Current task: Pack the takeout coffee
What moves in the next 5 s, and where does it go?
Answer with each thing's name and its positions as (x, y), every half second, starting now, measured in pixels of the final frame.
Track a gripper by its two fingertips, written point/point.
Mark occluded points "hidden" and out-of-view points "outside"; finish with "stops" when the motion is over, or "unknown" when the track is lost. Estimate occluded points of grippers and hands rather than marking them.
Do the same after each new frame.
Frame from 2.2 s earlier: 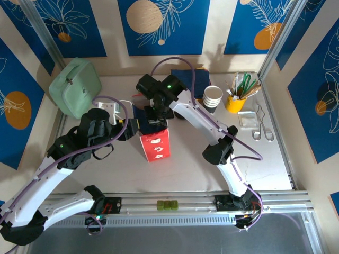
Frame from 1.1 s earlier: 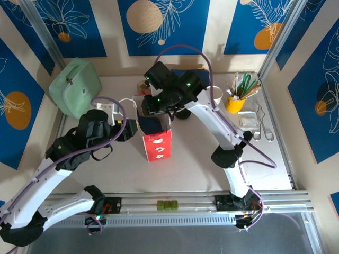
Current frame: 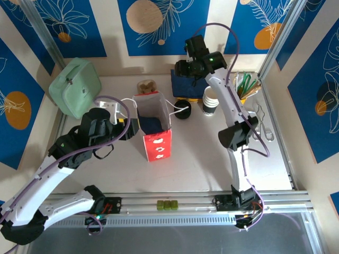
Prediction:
robot's left gripper: (123, 120)/(136, 120) (126, 118)/(140, 119) (127, 118)/(140, 119) (129, 119)/(142, 120) stops
robot's right gripper: (180, 72)/(192, 72) (180, 76)/(192, 76) (182, 85)/(194, 84) (182, 89)/(194, 88) (183, 91)/(192, 90) (184, 91)/(188, 90) (184, 82)/(186, 82) (180, 81)/(189, 80) (181, 89)/(192, 88) (184, 91)/(190, 91) (187, 86)/(190, 86)

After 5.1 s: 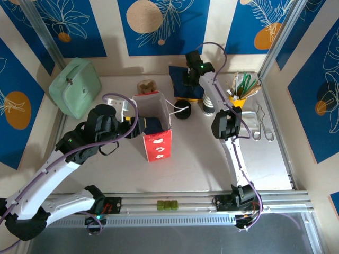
navy cloth napkin: (188, 82) (187, 65) (178, 58) (156, 77) (142, 102) (146, 113) (150, 118) (151, 119) stops
robot's left gripper: (130, 119)/(143, 120) (130, 119)/(143, 120) (133, 120)/(146, 120) (131, 121)/(143, 122) (127, 122)/(140, 122) (127, 122)/(140, 123) (127, 122)/(140, 123) (127, 123)/(140, 123) (125, 122)/(138, 123) (124, 124)/(137, 125) (124, 125)/(137, 125)
robot's right gripper: (188, 83)/(190, 83) (190, 64)/(191, 65) (185, 62)/(185, 62) (164, 84)/(164, 84) (151, 104)/(151, 104) (152, 114)/(153, 115) (155, 124)/(155, 124) (155, 126)/(158, 125) (149, 118)/(154, 118) (148, 129)/(152, 129) (145, 123)/(150, 122)

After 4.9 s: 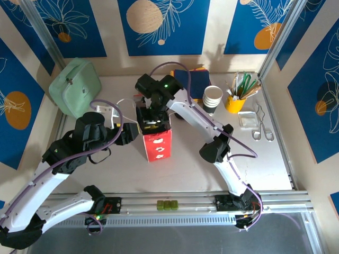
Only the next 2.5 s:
robot's left gripper: (125, 126)/(137, 126) (114, 122)/(129, 122) (81, 126)/(106, 124) (80, 137)/(102, 134) (84, 142)/(104, 139) (91, 127)/(109, 125)
robot's right gripper: (147, 128)/(151, 127) (154, 105)/(162, 105) (196, 101)/(210, 101) (223, 115)/(244, 119) (224, 131)/(243, 136) (220, 123)/(238, 125)

